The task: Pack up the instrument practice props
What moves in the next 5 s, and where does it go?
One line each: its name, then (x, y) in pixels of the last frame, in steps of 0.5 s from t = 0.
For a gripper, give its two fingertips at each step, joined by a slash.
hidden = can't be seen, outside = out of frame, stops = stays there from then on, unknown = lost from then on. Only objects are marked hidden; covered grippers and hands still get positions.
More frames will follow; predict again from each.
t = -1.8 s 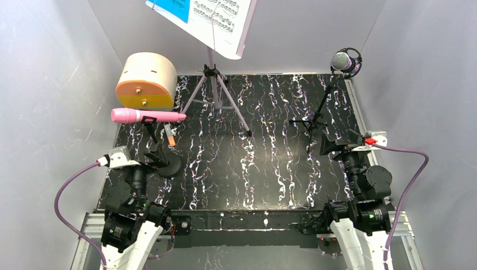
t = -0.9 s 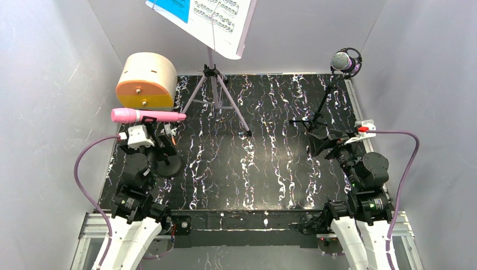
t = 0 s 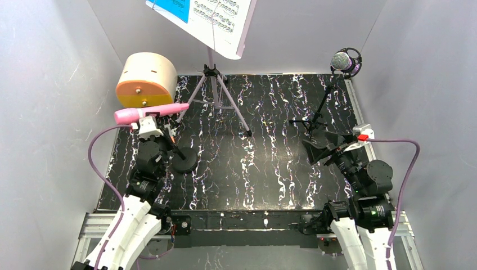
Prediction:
pink microphone: (149, 113) (174, 105) (199, 102) (210, 108) (216, 109) (221, 110) stops
black round-base microphone stand: (175, 148) (196, 148) (216, 149) (223, 149) stops
robot's left gripper: (165, 128)/(167, 128) (179, 122)/(181, 122) (210, 124)/(211, 123) (219, 126)/(221, 125) (220, 126)/(228, 123) (217, 131)/(235, 128) (208, 143)/(226, 144) (193, 148)/(210, 145) (187, 148)/(204, 143) (192, 148)/(209, 144) (198, 146)/(215, 144)
robot's right gripper: (303, 139)/(323, 131) (288, 139)/(303, 129) (246, 159)/(258, 144) (238, 156)/(250, 137) (237, 160)/(247, 139) (237, 164)/(245, 144) (227, 166)/(236, 147) (219, 162)/(232, 147) (216, 153)/(229, 142) (226, 150)/(228, 148) (225, 148)/(231, 140)

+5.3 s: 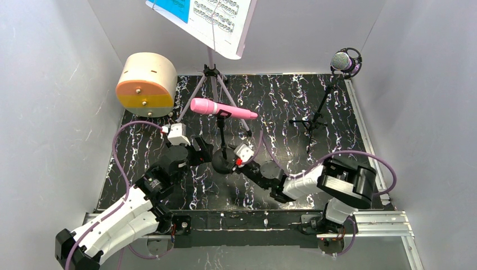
robot's left gripper: (195, 147)/(212, 144) (192, 149)/(210, 145) (199, 145)/(215, 144) (212, 140)/(227, 142) (221, 132)/(236, 140) (228, 133)/(235, 138) (233, 136)/(234, 137) stops
robot's right gripper: (219, 156)/(228, 145) (217, 148)/(226, 141) (223, 146)/(226, 143) (229, 148)/(231, 144) (230, 151)/(231, 147) (231, 151)/(232, 147) (231, 152)/(232, 148) (232, 155)/(233, 149) stops

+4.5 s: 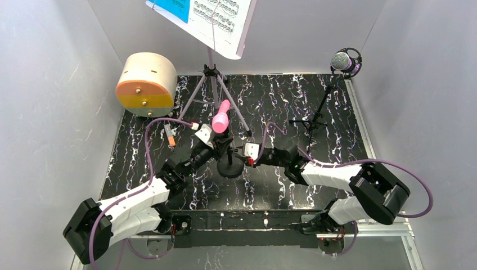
robot's right gripper: (235, 157)/(236, 148) (233, 156)/(234, 149) (234, 151)/(234, 150) (233, 149)/(233, 148) (231, 150)/(231, 150) (232, 154)/(232, 149) (231, 166)/(240, 149) (239, 153)/(248, 147) (235, 157)/(240, 156) (233, 155)/(236, 155) (235, 156)/(236, 155)

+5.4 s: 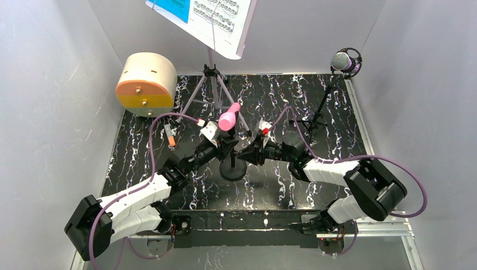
robot's right gripper: (237, 156)/(239, 153) (232, 156)/(233, 152) (232, 153)/(231, 151) (231, 156)/(231, 149) (226, 166)/(238, 149) (235, 155)/(246, 148) (234, 155)/(239, 155) stops

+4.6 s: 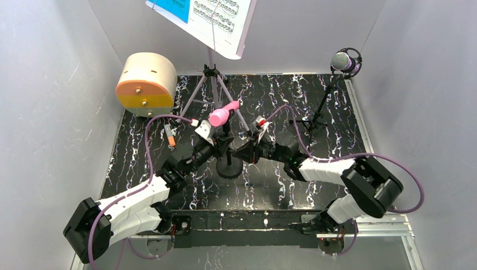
robot's right gripper: (232, 154)/(234, 152) (230, 153)/(231, 150) (232, 150)/(231, 149) (232, 157)/(233, 148) (235, 153)/(248, 137) (238, 154)/(245, 151) (234, 155)/(237, 155) (235, 156)/(235, 155) (234, 156)/(235, 154) (232, 153)/(233, 151) (230, 150)/(230, 148)

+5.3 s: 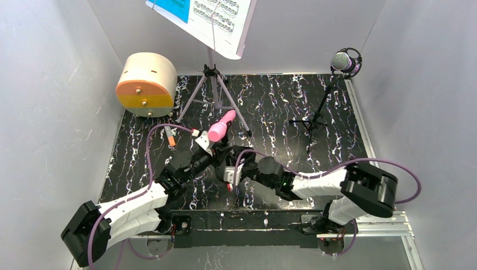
pink microphone: (221, 127) (221, 129) (223, 131) (226, 134) (229, 140) (235, 140) (238, 138) (240, 137) (241, 135) stops
black round-base microphone stand: (227, 161) (230, 165) (231, 166) (232, 166) (234, 166) (238, 165) (240, 162) (241, 160) (242, 159) stops
robot's left gripper: (232, 146)/(233, 147) (234, 150)/(235, 151) (235, 151)/(236, 153) (235, 152)/(236, 153) (229, 147)/(238, 156) (225, 148)/(236, 157) (218, 147)/(231, 153) (224, 143)/(236, 152) (226, 138)/(238, 145) (225, 138)/(237, 142) (212, 128)/(228, 134)
robot's right gripper: (231, 158)/(232, 146) (229, 155)/(238, 137) (222, 147)/(232, 134) (223, 143)/(227, 138) (226, 150)/(229, 144) (233, 151)/(237, 145) (236, 148)/(240, 143) (237, 146)/(242, 142) stops

